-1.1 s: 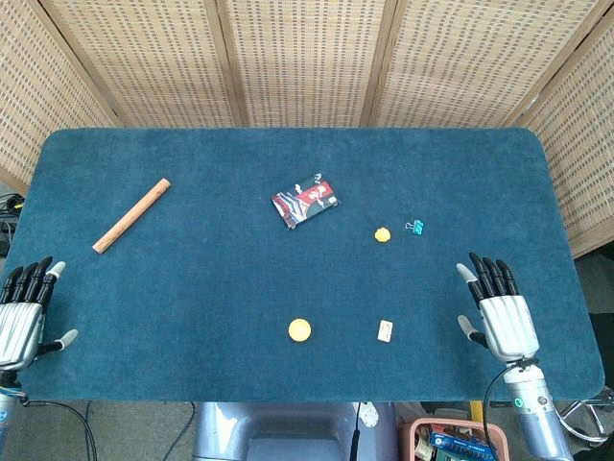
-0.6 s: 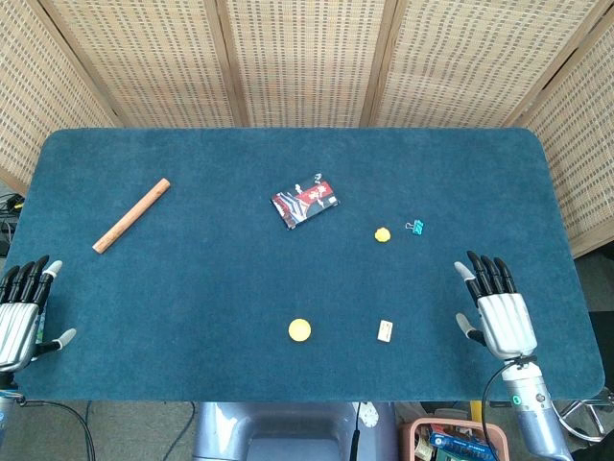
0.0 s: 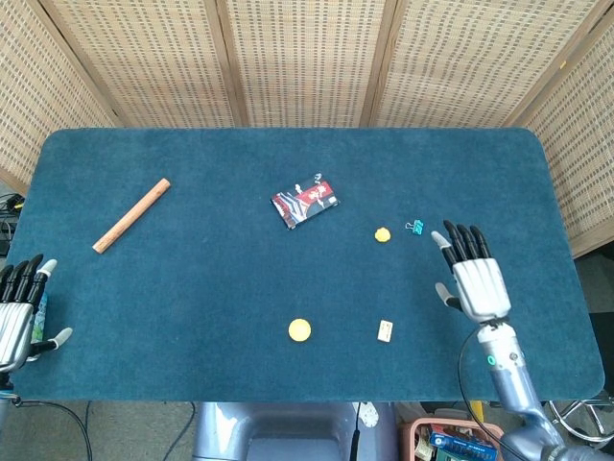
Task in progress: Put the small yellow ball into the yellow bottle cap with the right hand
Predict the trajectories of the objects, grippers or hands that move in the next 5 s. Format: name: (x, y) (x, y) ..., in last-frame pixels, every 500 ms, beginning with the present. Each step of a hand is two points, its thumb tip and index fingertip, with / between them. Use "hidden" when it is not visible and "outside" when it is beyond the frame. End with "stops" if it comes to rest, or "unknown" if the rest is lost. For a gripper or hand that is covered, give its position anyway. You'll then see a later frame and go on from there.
small yellow ball: (383, 234) (383, 234) (383, 234) (383, 234) (383, 234) (382, 235) (380, 238) (370, 243) (346, 274) (318, 310) (304, 326)
left robot hand: (70, 330)/(55, 260) (69, 329)/(54, 259) (69, 328)/(53, 258) (71, 328)/(57, 259) (72, 328)/(57, 259) (71, 327)/(57, 258) (72, 327)/(57, 258) (73, 328)/(58, 259) (79, 332)/(67, 262) stops
right robot hand: (438, 285)/(434, 233) (401, 254)/(393, 214) (379, 244)/(372, 211) (383, 245)/(376, 216) (383, 245)/(377, 220) (383, 243)/(379, 225) (381, 245)/(376, 228) (372, 249)/(365, 233) (350, 281)/(340, 265) (321, 316)/(310, 300) (308, 330)/(295, 313)

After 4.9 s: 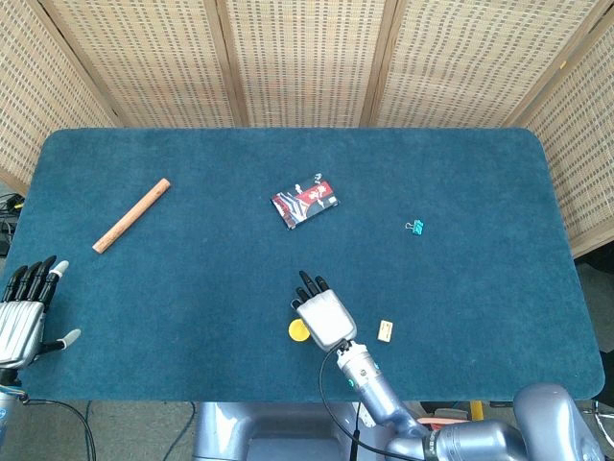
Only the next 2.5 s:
right robot hand: (309, 329)/(296, 312) (303, 334)/(288, 317) (303, 333)/(287, 315) (304, 334)/(288, 317) (308, 330)/(291, 306) (367, 296)/(353, 258)

